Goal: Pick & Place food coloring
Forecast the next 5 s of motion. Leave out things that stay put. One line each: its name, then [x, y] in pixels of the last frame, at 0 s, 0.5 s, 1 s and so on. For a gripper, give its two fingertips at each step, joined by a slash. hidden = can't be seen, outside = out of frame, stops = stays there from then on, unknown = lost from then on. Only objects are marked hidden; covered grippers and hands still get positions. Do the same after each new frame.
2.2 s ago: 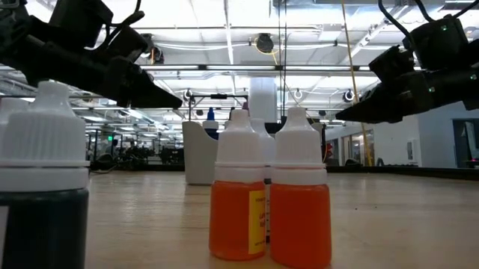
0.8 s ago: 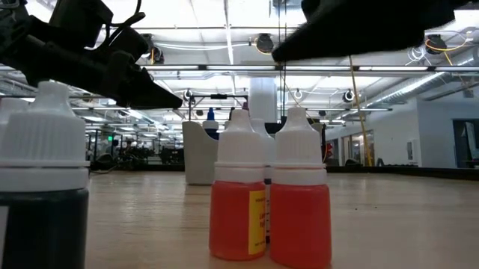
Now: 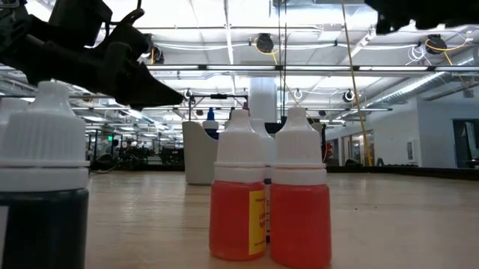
robot's left gripper: [185, 101]/[185, 100] [201, 62]/[200, 59] [199, 70]/[197, 66] [154, 39]/[141, 28] [56, 46]/outside [13, 142]/outside [26, 184]/outside [32, 182]/outside outside [64, 126]/[47, 126] [264, 60]/[264, 59]
robot's right gripper: outside [369, 40]/[369, 40] [367, 43]/[367, 43] [367, 30]/[367, 30] stops

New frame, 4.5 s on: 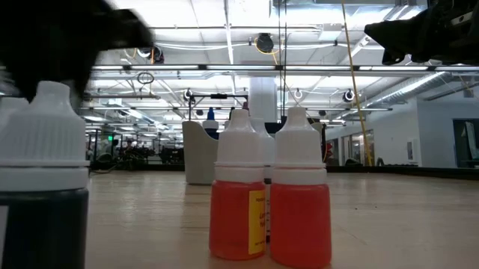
robot's left gripper: [64, 126]/[47, 126] [264, 60]/[264, 59] [295, 95]/[295, 95] [294, 129]/[294, 130] [291, 131]/[291, 133] [290, 144]/[290, 146] [293, 148]/[293, 150] [295, 161]/[295, 163] [294, 159]/[294, 163] [297, 119]/[298, 122] [253, 94]/[253, 94]
robot's right gripper: [367, 29]/[367, 29] [367, 29]/[367, 29] [367, 44]/[367, 44] stops

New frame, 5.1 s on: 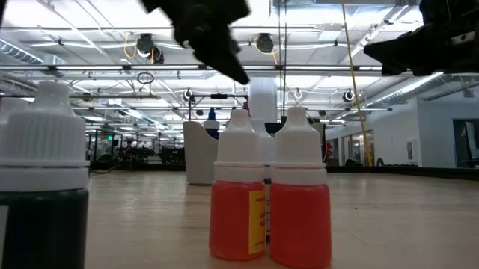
robot's left gripper: [250, 85]/[250, 85] [190, 106]/[190, 106] [167, 132]/[167, 132] [167, 132]/[167, 132] [167, 132]/[166, 131] [173, 121]/[171, 120] [178, 104]/[177, 103] [175, 105]/[173, 103] [158, 95]/[156, 94] [156, 80]/[146, 75] [88, 67]/outside
robot's right gripper: [367, 50]/[367, 50] [368, 60]/[368, 60] [367, 60]/[367, 60] [364, 36]/[364, 36] [346, 9]/[346, 9] outside outside outside outside stops

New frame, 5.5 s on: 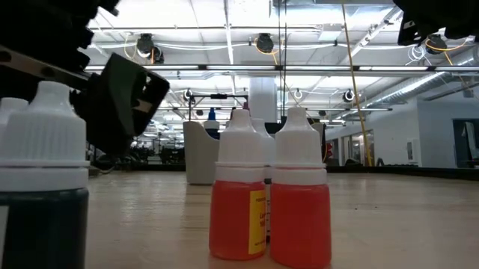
dark food coloring bottle with white cap: [10, 191] [10, 191] [10, 191] [10, 191] [10, 191] [12, 191] [17, 191] [22, 191] [55, 161] [95, 124] [192, 77]
robot's left gripper: [116, 146]/outside [100, 147]/outside [82, 159]/outside [80, 153]/outside [92, 153]/outside [88, 153]/outside [87, 153]/outside [80, 151]/outside [57, 133]/[4, 126] [42, 90]/outside [216, 6]/[206, 2]

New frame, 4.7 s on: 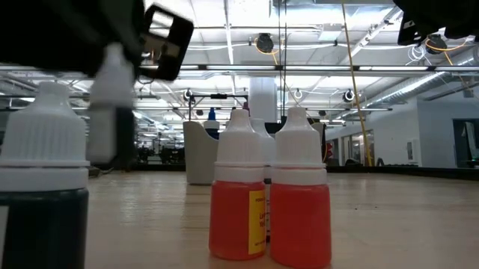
dark food coloring bottle with white cap: [112, 109] [246, 55] [305, 62] [302, 93] [287, 114] hidden hidden hidden hidden hidden hidden
robot's left gripper: [122, 64]/[96, 59] [265, 7]/[262, 4] [323, 48]/[325, 45] [287, 64]/[293, 62] [284, 98]/[291, 97] [289, 115]/[296, 114] [292, 128]/[298, 128] [289, 133]/[295, 133] [294, 140]/[303, 139] [303, 124]/[314, 124] [254, 50]/[261, 53]

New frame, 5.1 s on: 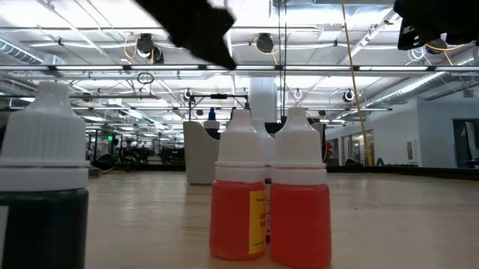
robot's left gripper: [235, 64]/[240, 67] [194, 117]/[194, 118] [175, 133]/[175, 133] [184, 119]/[182, 120] [188, 113]/[184, 115] stops
robot's right gripper: outside [395, 2]/[395, 2] [374, 28]/[374, 28] [366, 41]/[366, 41] [375, 32]/[375, 32] [368, 21]/[368, 21] outside [191, 2]/[191, 2] [246, 15]/[216, 36] [236, 67]/[204, 80] [259, 59]/[215, 74]

